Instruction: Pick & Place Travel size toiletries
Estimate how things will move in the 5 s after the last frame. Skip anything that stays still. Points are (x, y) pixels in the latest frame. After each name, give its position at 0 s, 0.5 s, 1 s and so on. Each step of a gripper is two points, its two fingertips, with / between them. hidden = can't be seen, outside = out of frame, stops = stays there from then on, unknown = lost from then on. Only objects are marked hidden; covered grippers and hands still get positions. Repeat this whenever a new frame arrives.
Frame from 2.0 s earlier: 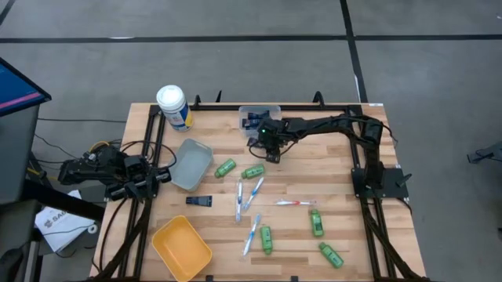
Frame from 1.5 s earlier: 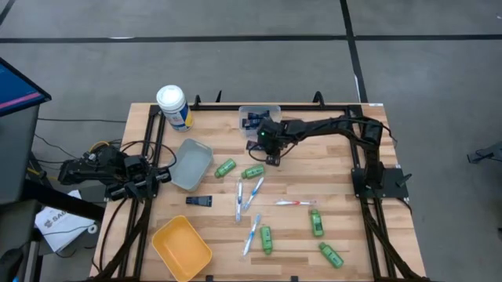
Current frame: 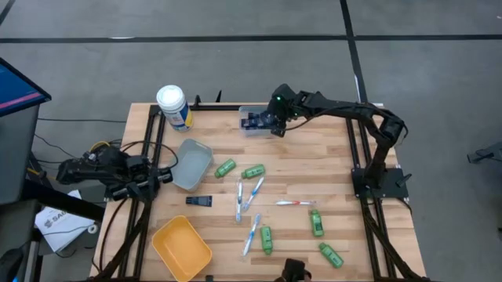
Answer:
robot's left gripper: (152, 201)/(146, 203) (166, 203)/(160, 205) (190, 186)/(186, 188) (194, 143)/(191, 143) (209, 158)/(207, 161) (216, 181)/(216, 186) (216, 194)/(213, 203) (207, 203)/(204, 213) (205, 198)/(202, 213) stops
robot's right gripper: (271, 122)/(275, 112) (261, 91)/(265, 81) (301, 87)/(301, 75) (363, 101)/(363, 91) (398, 121)/(397, 114) (339, 142)/(339, 140) (324, 155)/(324, 155) (320, 159)/(320, 159) stops

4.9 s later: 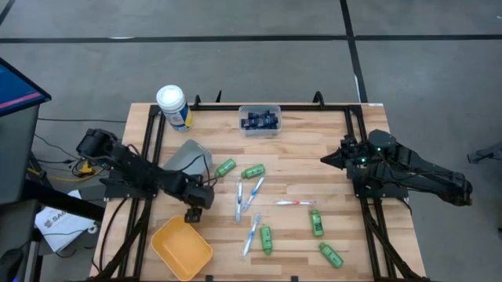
dark blue tube: (199, 201) (201, 204) (203, 205) (205, 206) (205, 207) (207, 205) (209, 203) (211, 201) (228, 158) (244, 124) (254, 113)
robot's left gripper: (202, 197)/(201, 211) (203, 201)/(202, 208) (206, 205)/(206, 205) (210, 205)/(210, 205) (208, 204)/(204, 217) (206, 204)/(202, 217) (207, 204)/(205, 212) (216, 198)/(214, 206) (236, 157)/(237, 164) (247, 118)/(249, 124) (259, 107)/(261, 113)

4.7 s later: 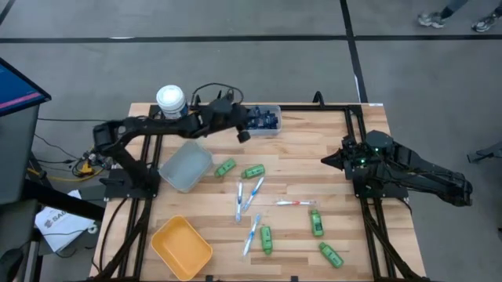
robot's left gripper: (252, 110)/(254, 116) (260, 111)/(262, 116) (259, 116)/(261, 121) (259, 112)/(264, 124) (248, 129)/(252, 142) (237, 152)/(243, 163) (233, 159)/(239, 170) (228, 155)/(234, 166) (223, 160)/(229, 171) (225, 166)/(229, 174) (230, 166)/(233, 172)

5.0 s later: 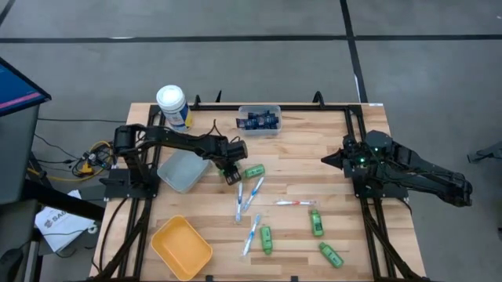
small green bottle: (229, 168) (207, 154) (189, 162) (189, 170) stops
small green bottle: (253, 172) (253, 172) (253, 172) (253, 172) (253, 172) (253, 172) (253, 172) (253, 171) (246, 167) (211, 153) (189, 162)
robot's left gripper: (231, 165)/(234, 171) (209, 147)/(214, 152) (184, 161)/(190, 165) (184, 163)/(193, 171) (217, 149)/(225, 160) (249, 153)/(254, 166) (252, 167)/(255, 180) (250, 168)/(253, 178) (251, 164)/(254, 171) (201, 152)/(206, 158) (183, 166)/(190, 170)

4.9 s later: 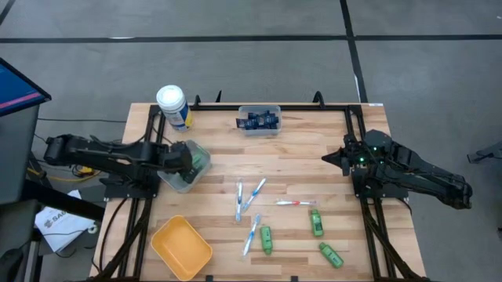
small green bottle: (191, 161) (184, 165) stops
small green bottle: (316, 222) (316, 222) (316, 222) (316, 222) (316, 222) (317, 222) (303, 195) (281, 160) (270, 149) stops
robot's left gripper: (185, 164)/(191, 169) (180, 166)/(188, 172) (181, 169)/(192, 177) (191, 162)/(201, 171) (198, 154)/(208, 163) (200, 144)/(210, 154) (215, 133)/(223, 141) (236, 125)/(237, 133) (255, 133)/(253, 141) (270, 137)/(267, 146) (271, 138)/(269, 146)
robot's right gripper: (321, 158)/(321, 158) (320, 160)/(320, 160) (327, 173)/(327, 173) (320, 209)/(328, 205) (313, 226)/(325, 222) (316, 227)/(321, 224) (301, 206)/(306, 203) (275, 161)/(277, 158) (266, 153)/(268, 149) stops

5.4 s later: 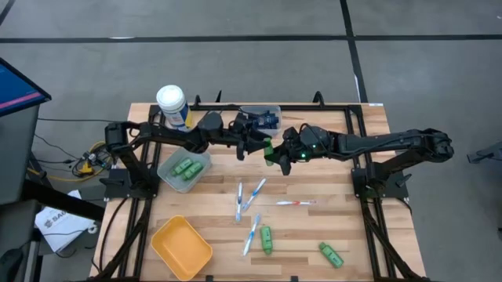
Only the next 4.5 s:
small green bottle: (268, 152) (249, 152) (230, 152) (210, 153) (191, 161) stops
small green bottle: (331, 255) (331, 255) (331, 255) (331, 255) (331, 255) (331, 255) (331, 255) (332, 255) (334, 249) (325, 221)
robot's left gripper: (271, 139)/(270, 145) (271, 141)/(270, 144) (264, 143)/(264, 146) (209, 143)/(211, 146) (192, 151)/(195, 154) (189, 155)/(196, 162) (193, 154)/(202, 163) (195, 150)/(204, 158) (201, 139)/(210, 146) (206, 132)/(214, 139)
robot's right gripper: (265, 156)/(267, 152) (265, 156)/(267, 152) (264, 159)/(268, 150) (273, 166)/(277, 158) (294, 180)/(300, 173) (315, 220)/(323, 212) (319, 254)/(328, 244) (321, 250)/(327, 242) (321, 242)/(323, 239) (314, 212)/(316, 209)

